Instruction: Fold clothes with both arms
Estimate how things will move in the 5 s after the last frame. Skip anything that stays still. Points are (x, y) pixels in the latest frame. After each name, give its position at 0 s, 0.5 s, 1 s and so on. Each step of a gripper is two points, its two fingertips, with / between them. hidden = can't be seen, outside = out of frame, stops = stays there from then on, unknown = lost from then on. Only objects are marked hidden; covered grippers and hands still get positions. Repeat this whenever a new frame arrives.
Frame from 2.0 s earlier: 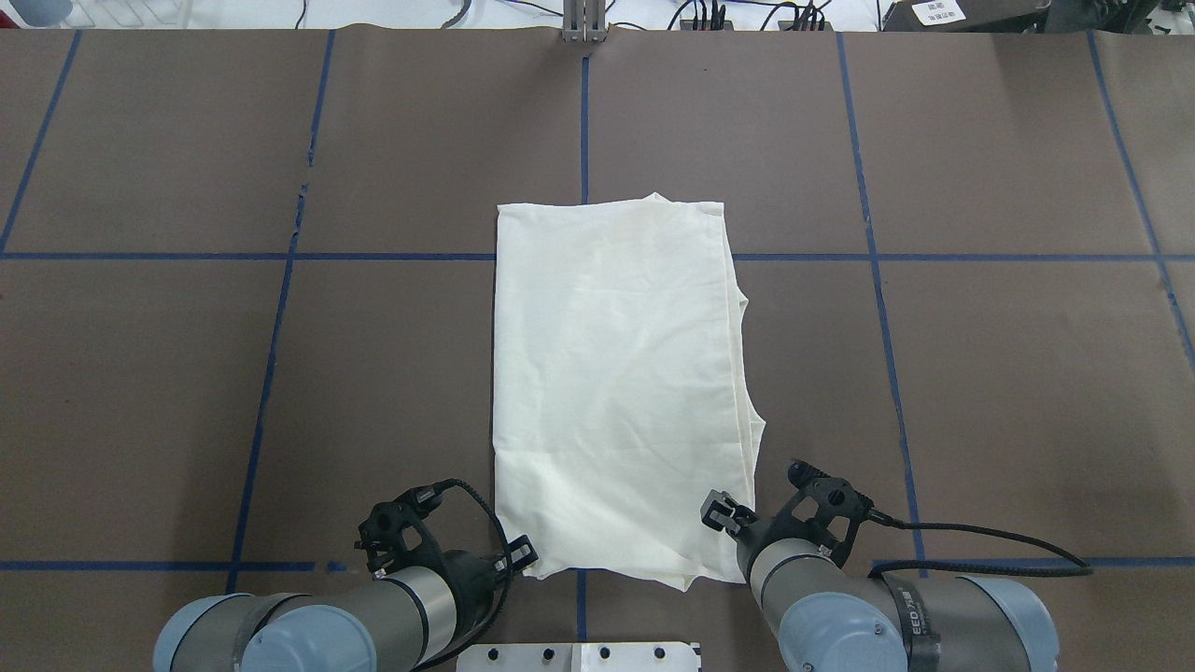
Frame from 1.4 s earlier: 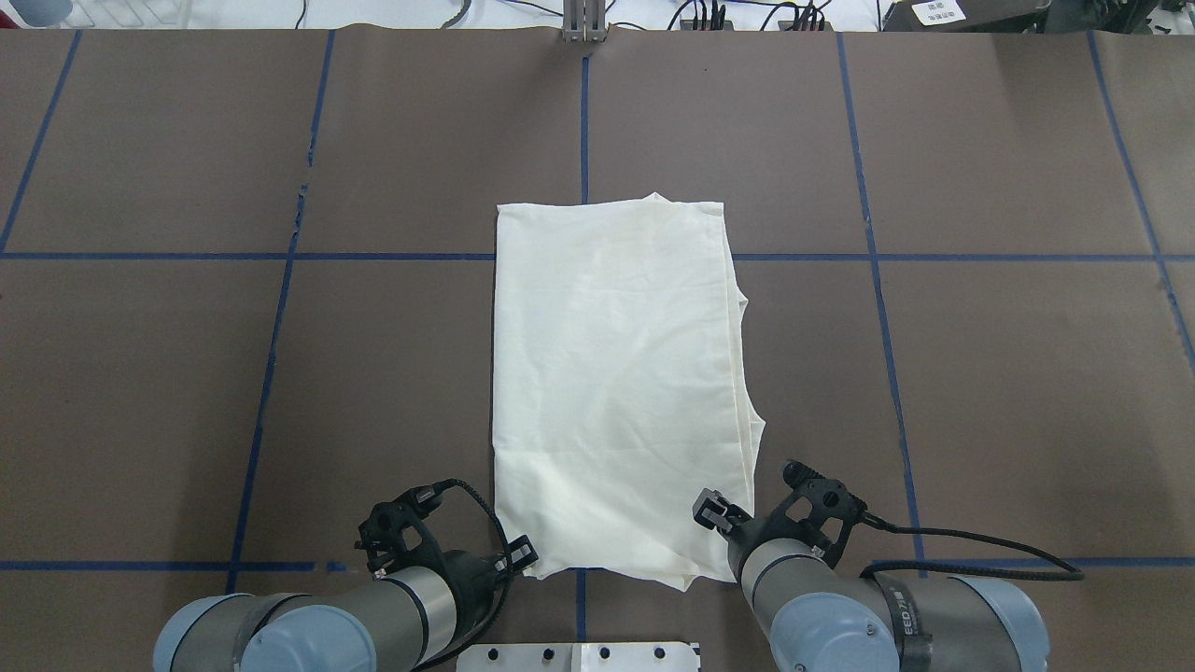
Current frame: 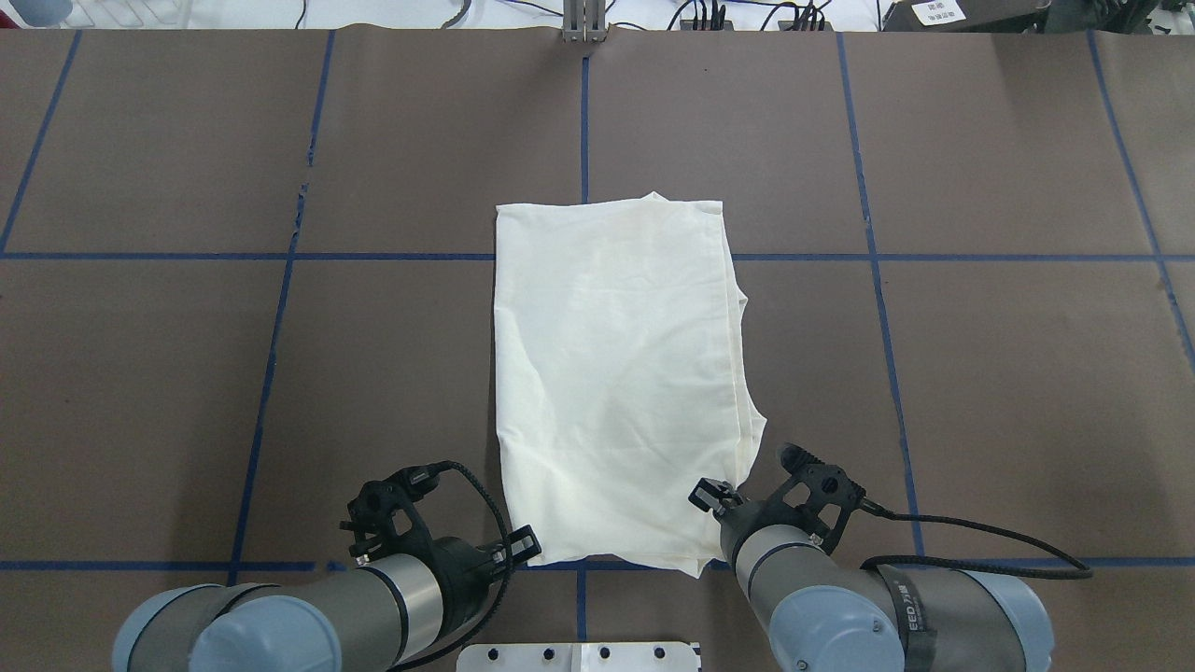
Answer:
cream white garment: (622, 385) (595, 430) (585, 417) (577, 397) (579, 381) (582, 365) stops
robot's left gripper: (534, 543)/(536, 542) (507, 558)/(510, 557) (487, 547)/(490, 546) (479, 441)/(482, 439) (467, 361)/(470, 360) (464, 323)/(466, 322) (463, 311)/(475, 308) (424, 294)/(492, 285) (401, 278)/(473, 274) stops
robot's right gripper: (724, 489)/(727, 491) (726, 493)/(730, 495) (699, 489)/(703, 491) (682, 406)/(685, 408) (666, 361)/(669, 362) (670, 335)/(673, 337) (673, 331)/(684, 337) (626, 326)/(683, 345) (591, 383)/(661, 393) (606, 388)/(675, 389) (637, 322)/(703, 320)

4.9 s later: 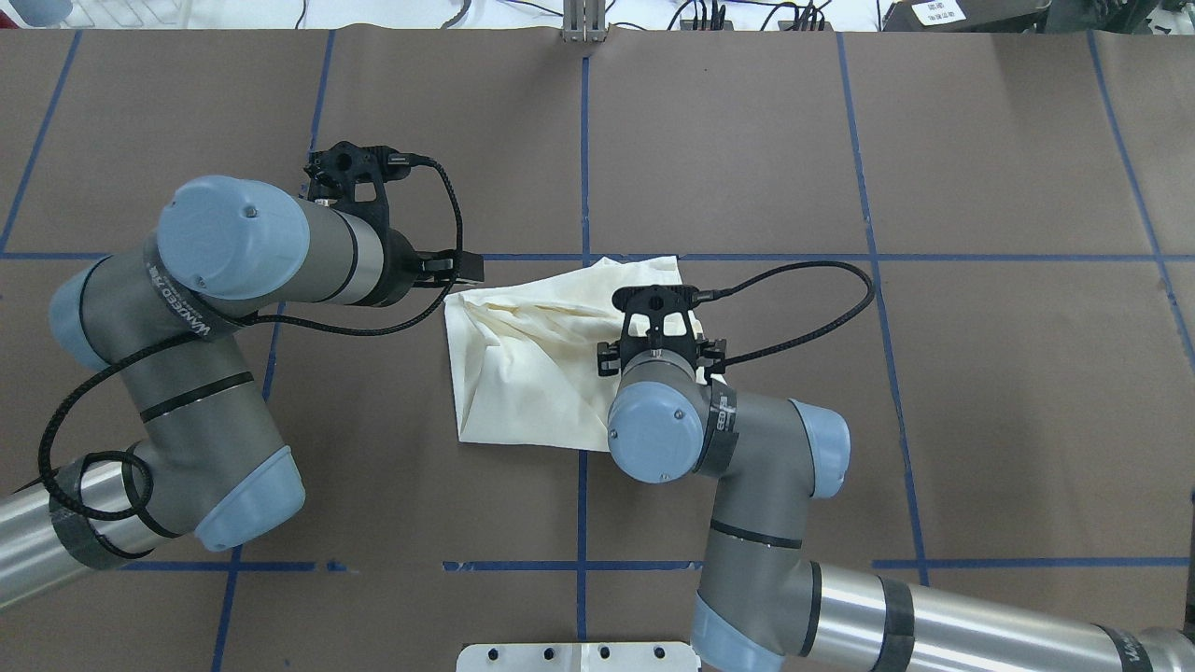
robot's left gripper: (400, 279)/(472, 275) (401, 280)/(473, 276) (408, 283)/(479, 280) (438, 304)/(501, 306) (456, 346)/(507, 360) (472, 388)/(516, 408) (494, 427)/(534, 452) (484, 459)/(512, 491) (480, 481)/(503, 504) (500, 455)/(526, 449) (498, 440)/(529, 424)
robot's right gripper: (629, 347)/(696, 345) (656, 228)/(720, 226) (632, 192)/(699, 193) (636, 185)/(703, 188) (643, 184)/(711, 187) (647, 184)/(715, 188) (656, 188)/(724, 192) (663, 192)/(731, 196) stops

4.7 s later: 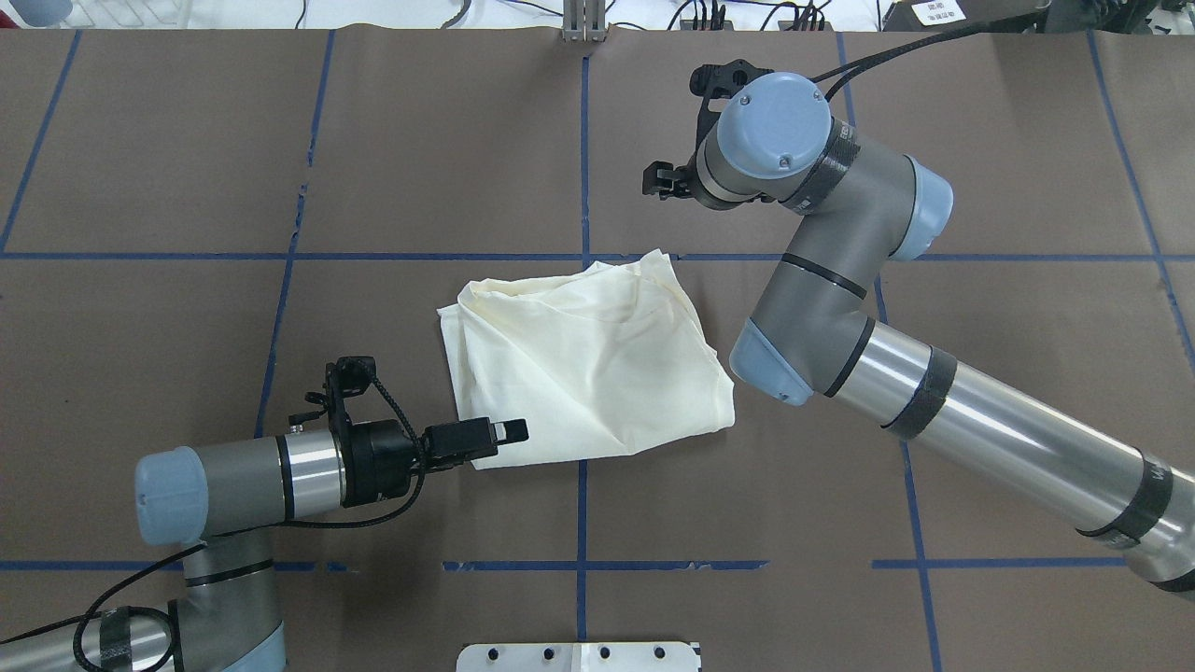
cream white garment: (584, 362) (583, 363) (583, 364) (583, 364) (583, 364) (583, 364) (583, 364) (583, 364) (583, 364) (591, 353) (604, 340)
robot's left gripper: (501, 444)/(529, 430) (493, 442)/(525, 426) (492, 450)/(525, 435) (497, 439)/(530, 423) (470, 373)/(515, 358) (401, 330)/(447, 321) stops
robot's right gripper: (666, 193)/(734, 197) (668, 194)/(736, 198) (672, 196)/(739, 200) (665, 199)/(733, 204) (627, 244)/(696, 246) (624, 272)/(680, 277) (643, 268)/(672, 270) (646, 263)/(683, 266) (647, 260)/(662, 262) (669, 239)/(672, 239) (695, 222)/(703, 223)

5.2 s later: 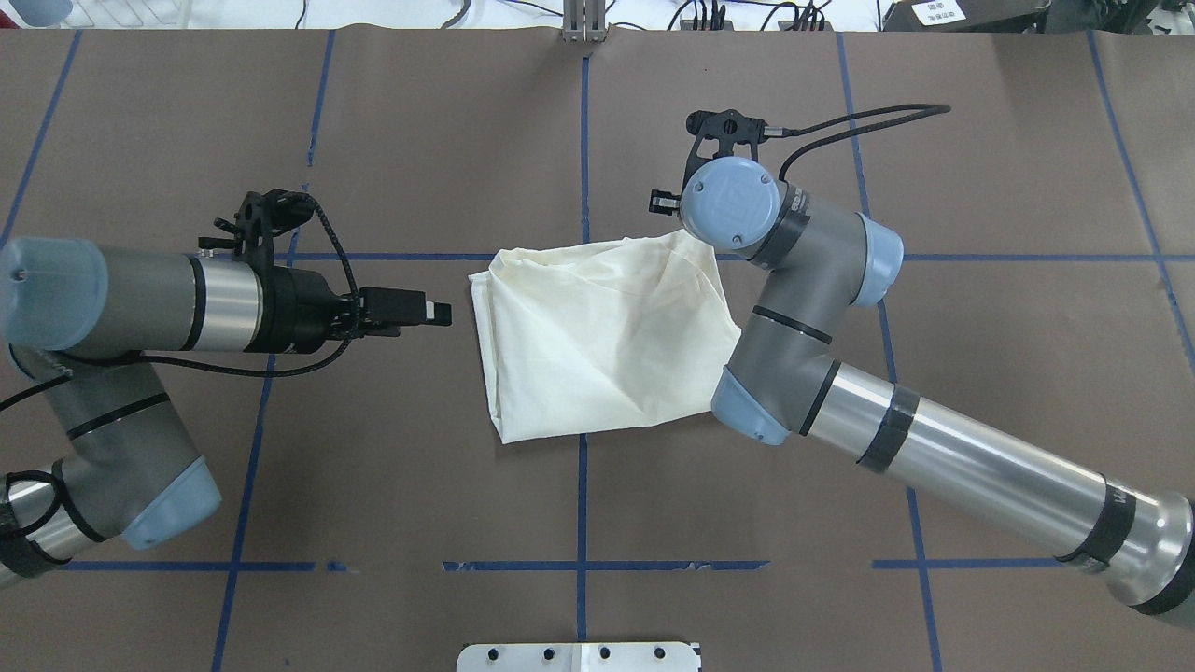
cream white garment: (609, 336) (609, 336) (609, 336) (609, 336) (609, 336) (609, 336) (609, 336) (591, 322) (573, 311) stops
robot's left gripper: (403, 326)/(451, 316) (447, 278)/(502, 264) (447, 251)/(504, 247) (474, 232)/(527, 237) (499, 248)/(535, 258) (497, 252)/(529, 263) (500, 254)/(512, 258) (479, 240)/(480, 241) (450, 243)/(450, 244) (429, 241)/(443, 246) (340, 189)/(392, 204)
robot's right gripper: (688, 211)/(714, 215) (699, 161)/(765, 165) (734, 148)/(801, 148) (737, 147)/(805, 147) (739, 146)/(806, 145) (739, 146)/(807, 146) (742, 148)/(809, 147) (744, 150)/(811, 150) (749, 154)/(816, 154) (751, 156)/(818, 156) (777, 146)/(844, 145)

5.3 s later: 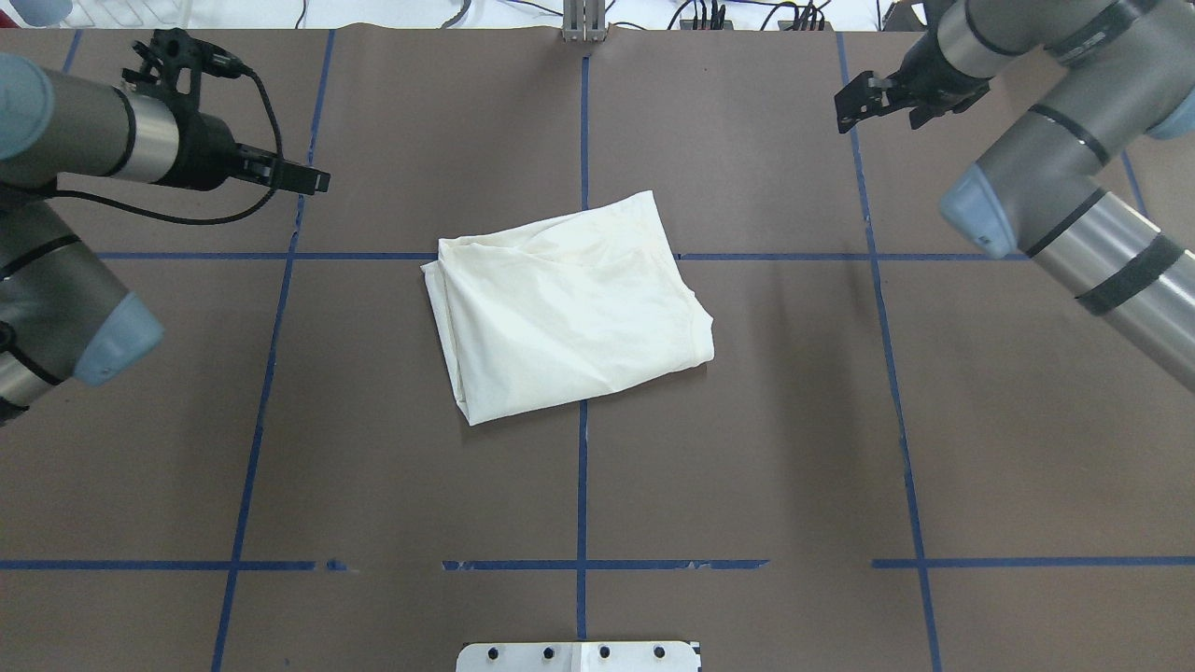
robot's left gripper: (269, 162)/(327, 182) (25, 100)/(96, 150) outside outside outside outside outside outside stops
robot's right gripper: (843, 127)/(910, 123) (1063, 121)/(1128, 107) outside outside outside outside outside stops

